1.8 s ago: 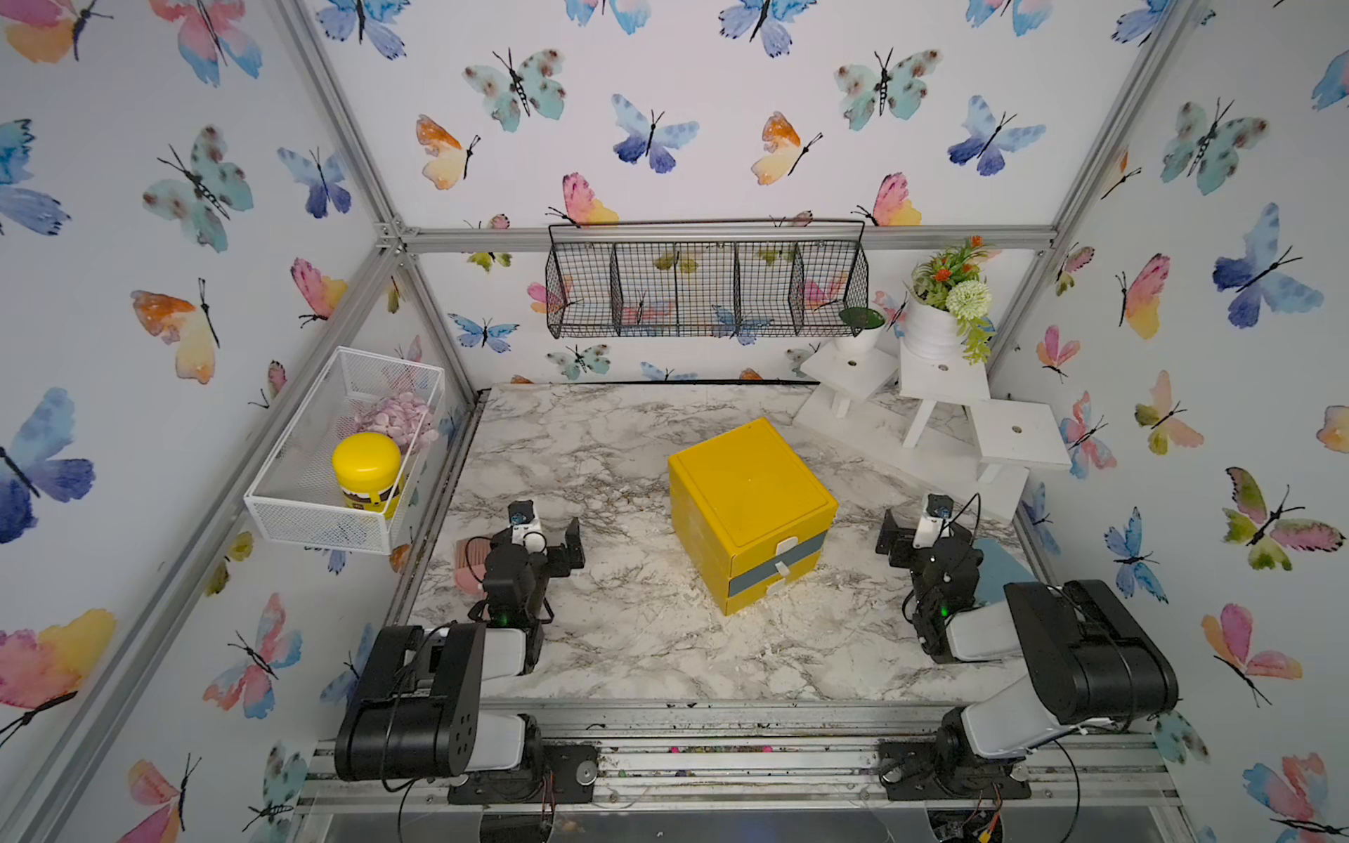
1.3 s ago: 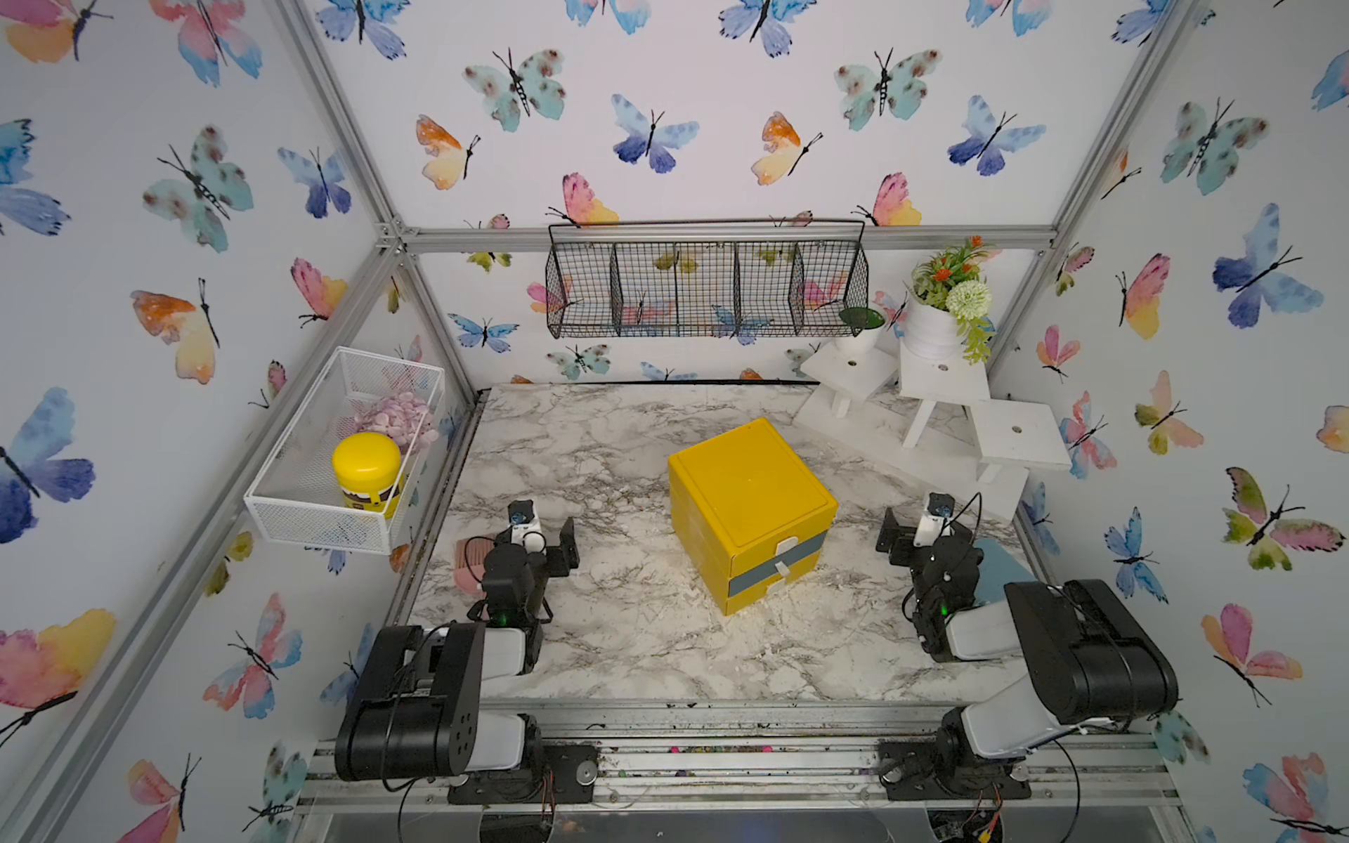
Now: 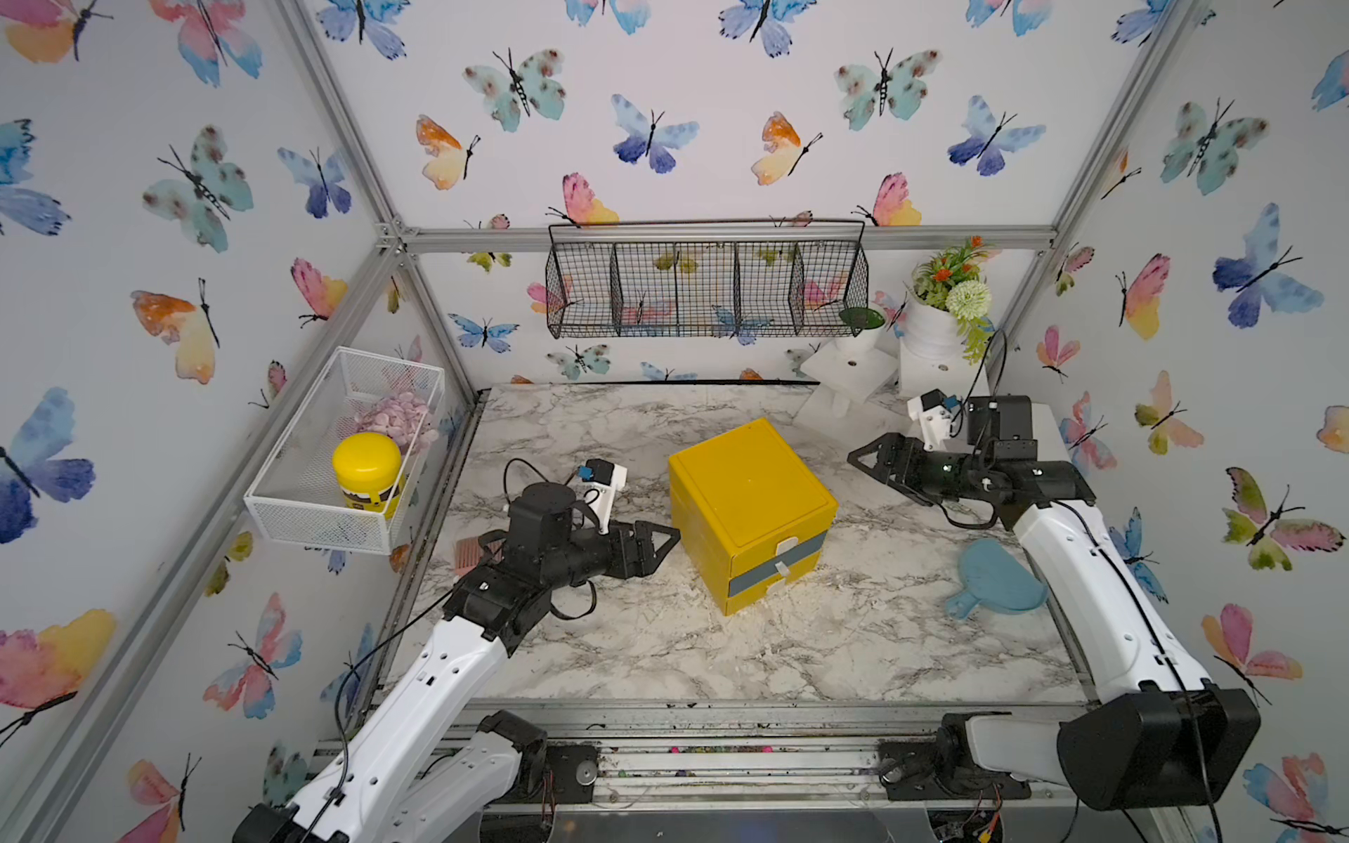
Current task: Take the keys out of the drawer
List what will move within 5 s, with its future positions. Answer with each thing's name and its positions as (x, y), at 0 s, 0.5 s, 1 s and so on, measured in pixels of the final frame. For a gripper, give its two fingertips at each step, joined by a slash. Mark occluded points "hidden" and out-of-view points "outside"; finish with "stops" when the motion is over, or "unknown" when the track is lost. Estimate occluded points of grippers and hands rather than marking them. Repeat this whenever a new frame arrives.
yellow drawer cabinet: (750, 512) (750, 512) (745, 512) (722, 510) (695, 504) (675, 490) stops
yellow drawer with white handle: (755, 502) (755, 502) (748, 502) (724, 501) (696, 495) (673, 480) stops
robot's left gripper: (644, 530)/(678, 533) (672, 520)/(703, 512) (681, 507)/(712, 496) (648, 485)/(677, 465) (622, 468)/(649, 446) (616, 438)/(643, 416) (605, 423)/(634, 400) (601, 440)/(642, 455) (651, 497)/(668, 521) (666, 511)/(677, 534) (668, 514)/(677, 535)
robot's right gripper: (850, 458)/(879, 476) (823, 480)/(850, 500) (787, 494)/(814, 510) (754, 481)/(779, 495) (714, 457)/(740, 470) (696, 448)/(722, 462) (691, 439)/(720, 453) (720, 419)/(756, 426) (731, 453)/(765, 458) stops

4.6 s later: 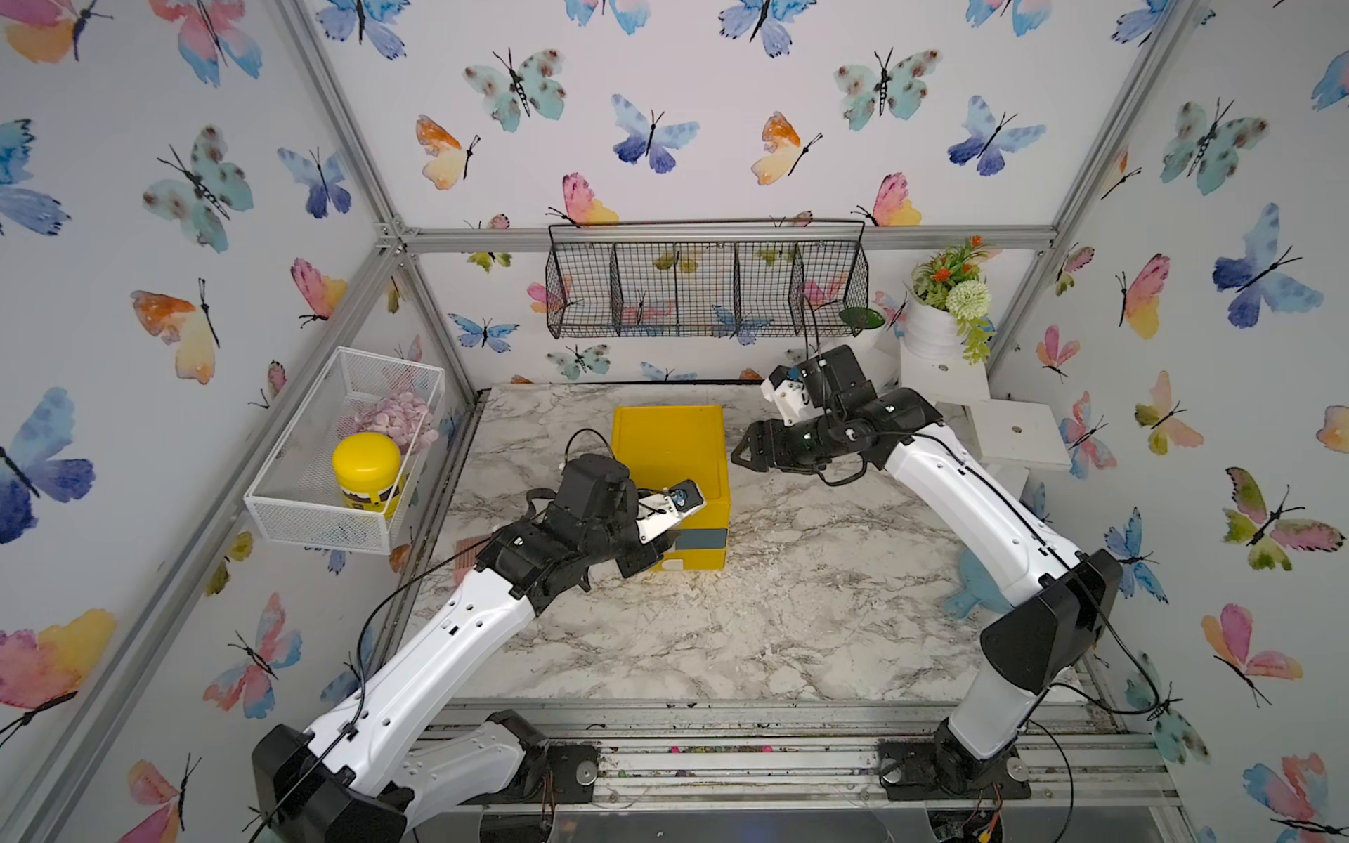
yellow drawer with white handle: (668, 476) (668, 476) (669, 477) (670, 481) (669, 499) (668, 518) (668, 519) (668, 526) (667, 539) (666, 551) (666, 558)
key with black tag: hidden hidden hidden hidden hidden (653, 510) (653, 511) (653, 518) (652, 530) (650, 543) hidden
robot's left gripper: (667, 511)/(677, 534) (667, 514)/(677, 535) (665, 511)/(674, 532) (665, 518)/(674, 540) (665, 545)/(673, 570) (659, 554)/(669, 588) (670, 547)/(680, 580) (665, 558)/(674, 590) (667, 576)/(675, 608) (666, 588)/(674, 621) (667, 585)/(678, 621)

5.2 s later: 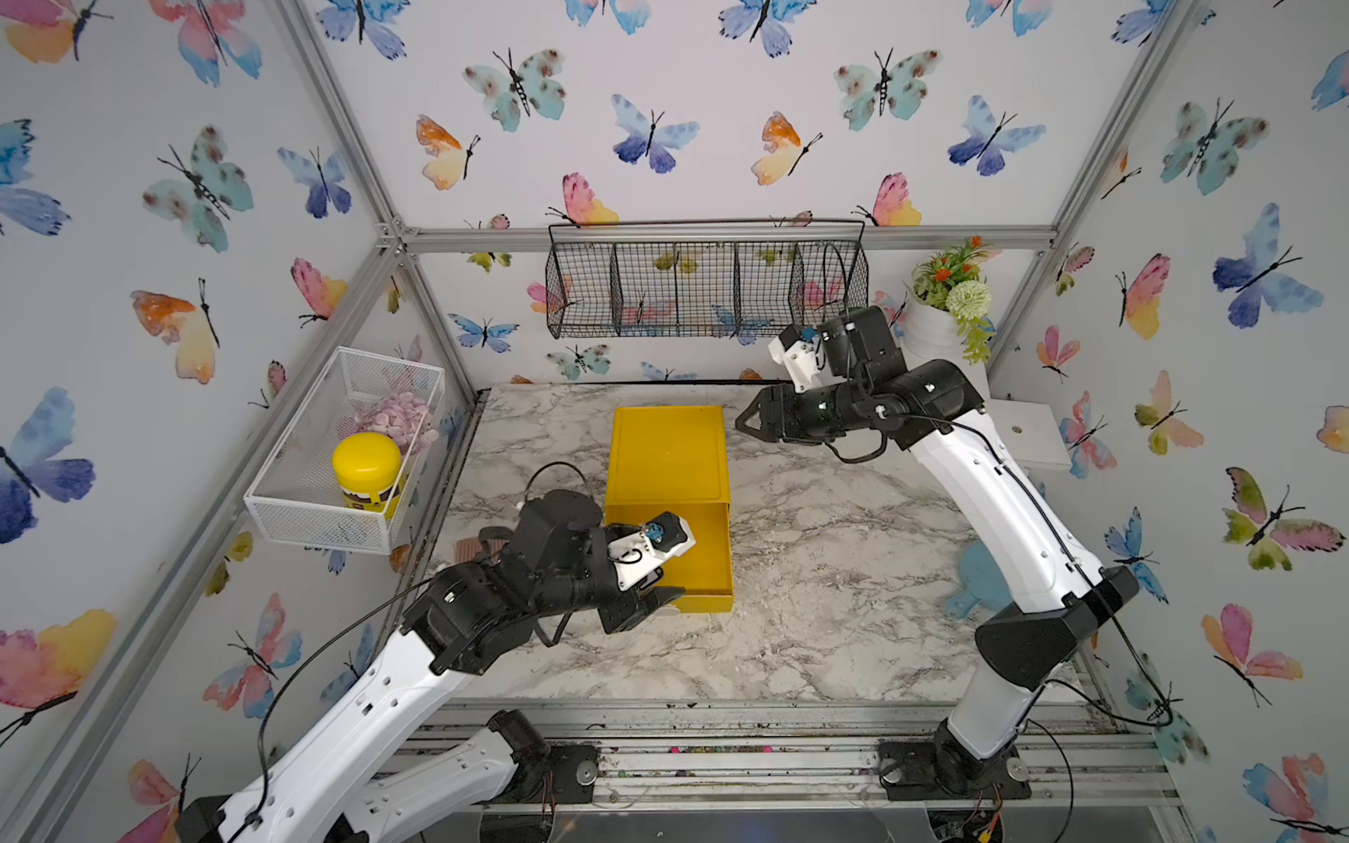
robot's left gripper: (665, 552)/(681, 592) (586, 482)/(631, 500) (561, 536)/(600, 532) (563, 562)/(600, 554) (562, 569)/(600, 561) (562, 570)/(600, 562) (562, 569)/(599, 561) (562, 567)/(599, 560) (561, 556)/(598, 550) (579, 504)/(611, 511) (697, 475)/(724, 498)
robot's right gripper: (735, 425)/(760, 429) (670, 495)/(693, 489) (653, 543)/(672, 537) (640, 548)/(660, 541) (637, 558)/(656, 551) (638, 558)/(655, 551) (642, 562)/(657, 557) (647, 557)/(651, 556) (644, 547)/(646, 546) (673, 518)/(675, 517) (799, 513)/(801, 512)

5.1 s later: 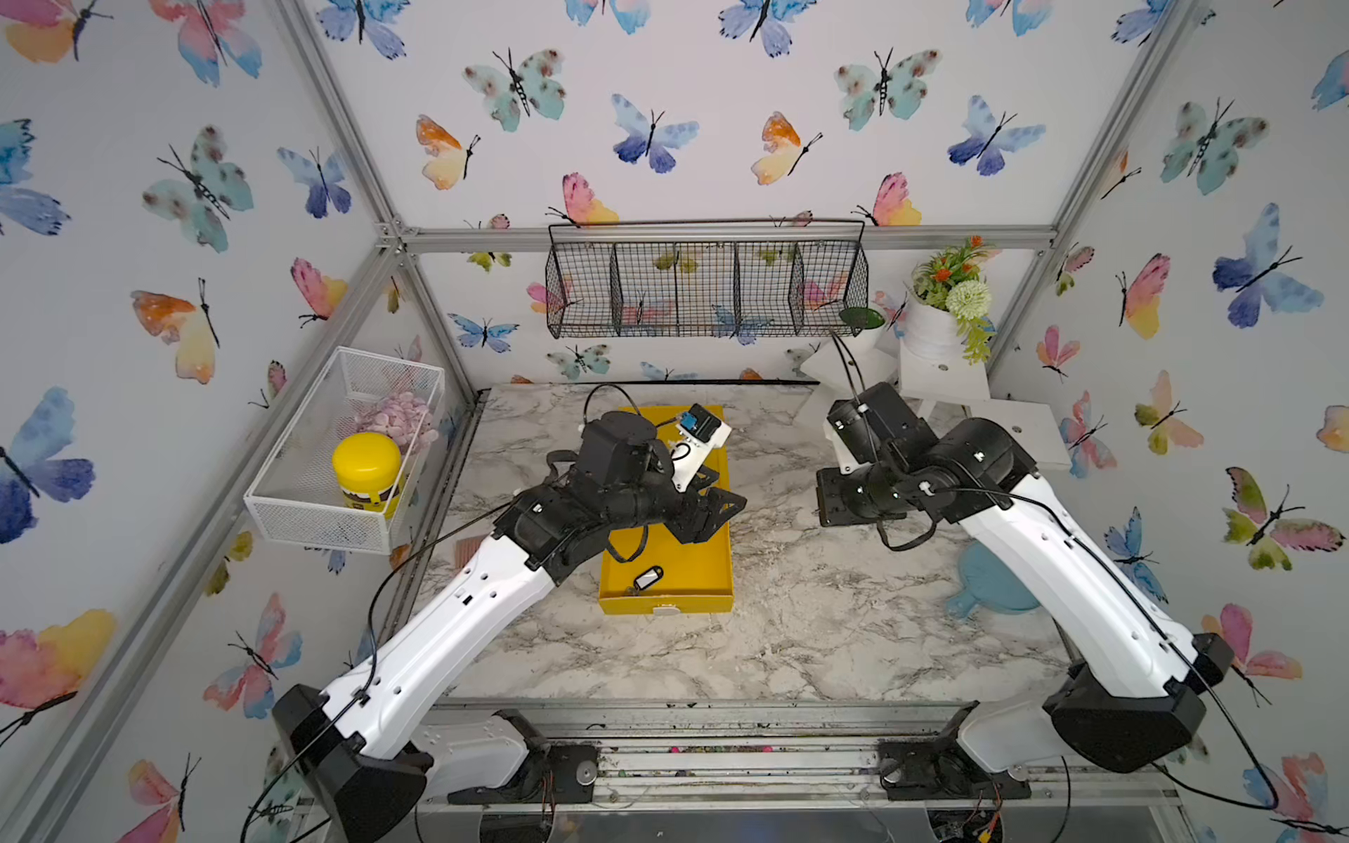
robot's left gripper: (714, 475)/(741, 499) (748, 462)/(773, 493) (747, 468)/(770, 502) (734, 470)/(759, 504) (652, 450)/(689, 473) (596, 510)/(634, 533) (587, 539)/(624, 565) (588, 538)/(625, 565) (590, 535)/(628, 562) (585, 527)/(624, 551) (583, 525)/(623, 550)
robot's right gripper: (825, 506)/(827, 506) (830, 522)/(831, 522) (815, 538)/(816, 538) (809, 549)/(813, 549) (785, 486)/(800, 486) (691, 508)/(705, 499) (660, 553)/(668, 544) (647, 579)/(653, 573) (641, 580)/(645, 573) (642, 581)/(645, 575) (637, 592)/(640, 586)

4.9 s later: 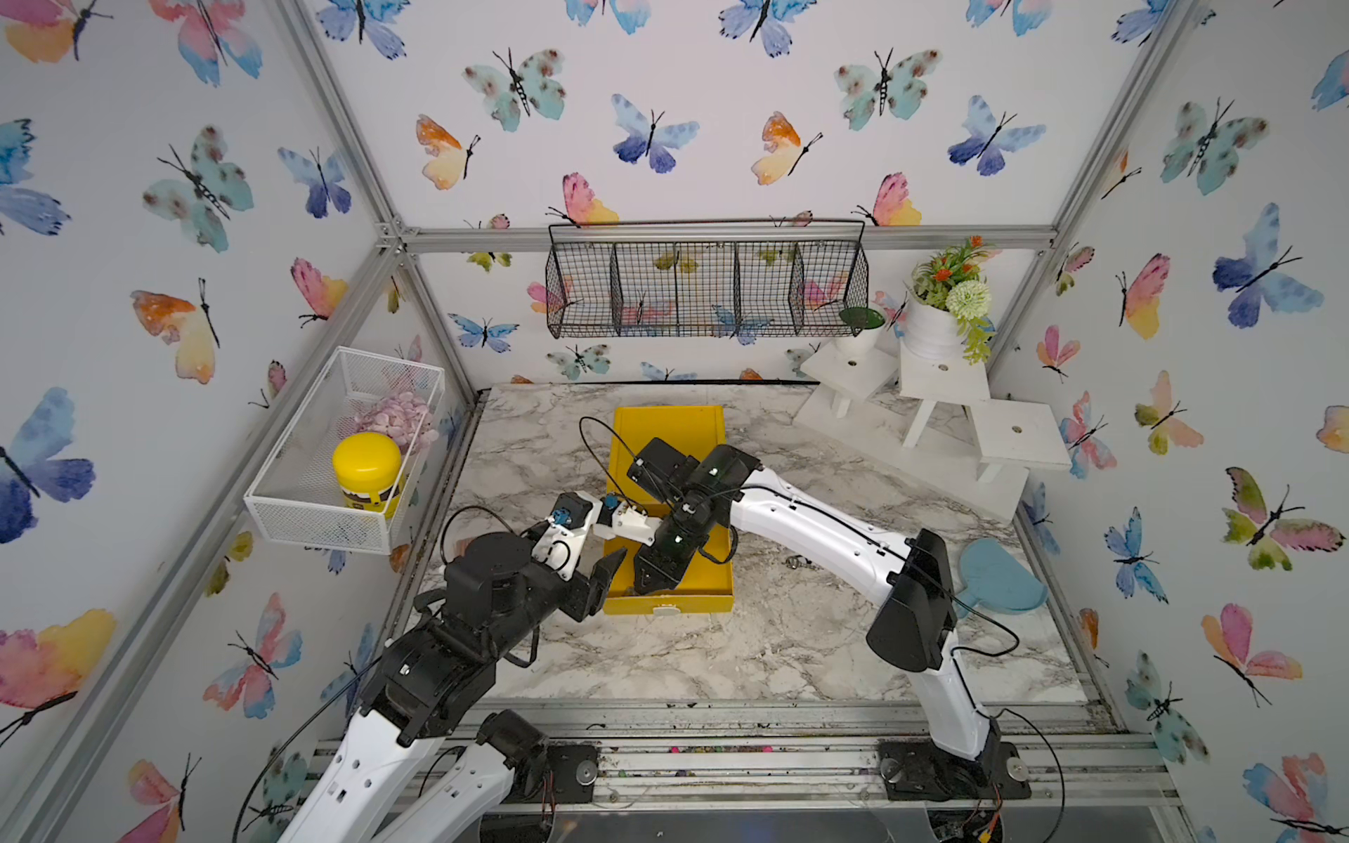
robot's right gripper: (636, 592)/(640, 587) (650, 574)/(654, 569) (644, 555)/(648, 549) (638, 579)/(640, 574) (644, 580)/(647, 575) (654, 565)/(657, 560) (659, 542)/(663, 536) (649, 554)/(660, 534) (653, 561)/(659, 535) (655, 572)/(656, 546) (653, 568)/(654, 548)

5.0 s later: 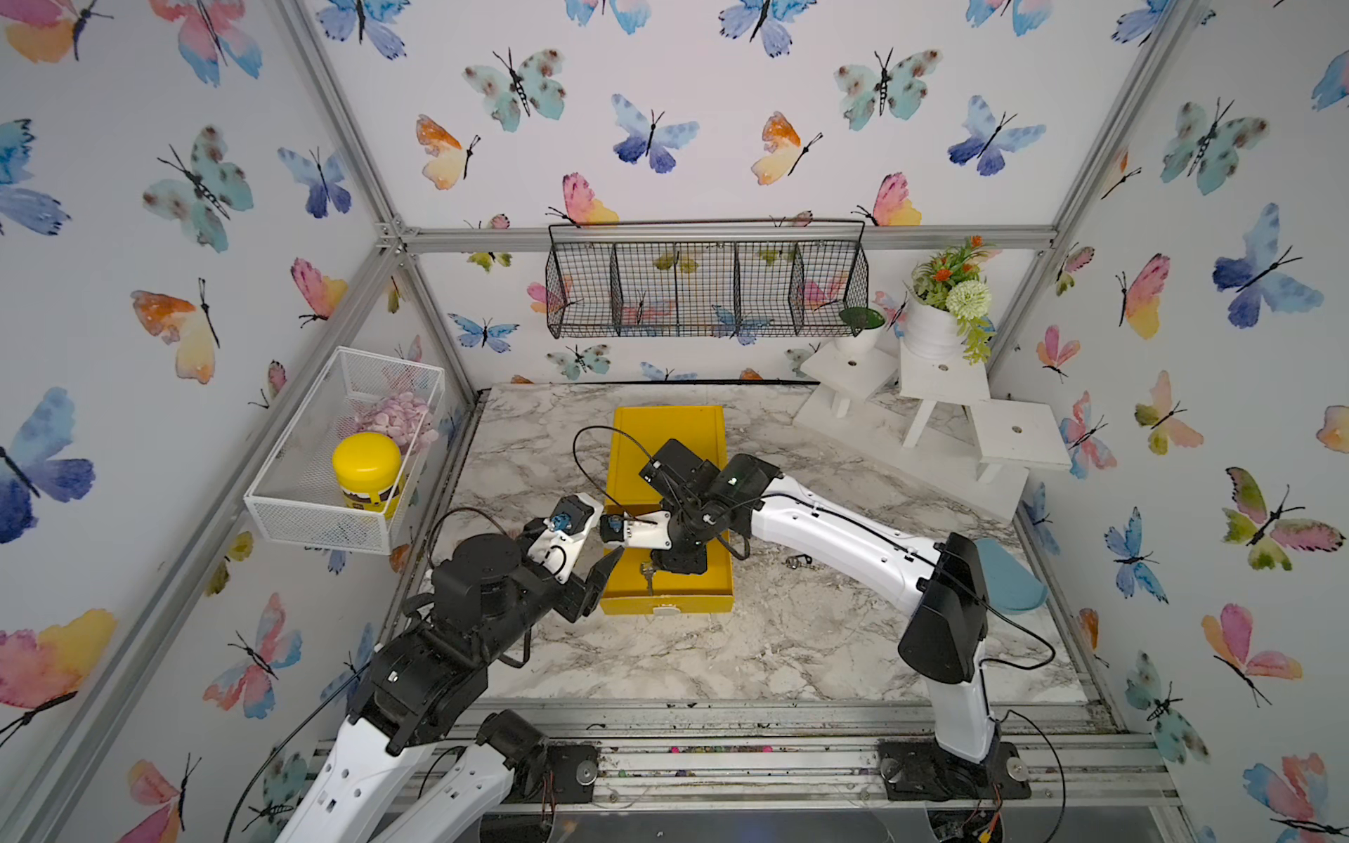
key with white-labelled tag: (651, 563) (651, 563) (649, 564) (644, 563) (662, 538) (691, 508) (771, 509) (802, 544) (799, 560) stops
robot's left gripper: (582, 520)/(621, 550) (583, 521)/(622, 550) (584, 522)/(623, 552) (584, 522)/(623, 552) (592, 506)/(629, 538) (641, 467)/(670, 502) (722, 477)/(741, 518) (756, 482)/(774, 521) (755, 483)/(774, 522) (717, 511)/(734, 543) (714, 593)/(715, 595)
robot's right gripper: (653, 568)/(654, 548) (645, 566)/(645, 546) (645, 573)/(645, 559) (645, 563)/(644, 560) (636, 525)/(636, 522) (699, 506)/(699, 504) (788, 505)/(789, 504) (802, 542)/(804, 541) (793, 553)/(799, 551) (777, 462)/(795, 457) (721, 368)/(729, 366)

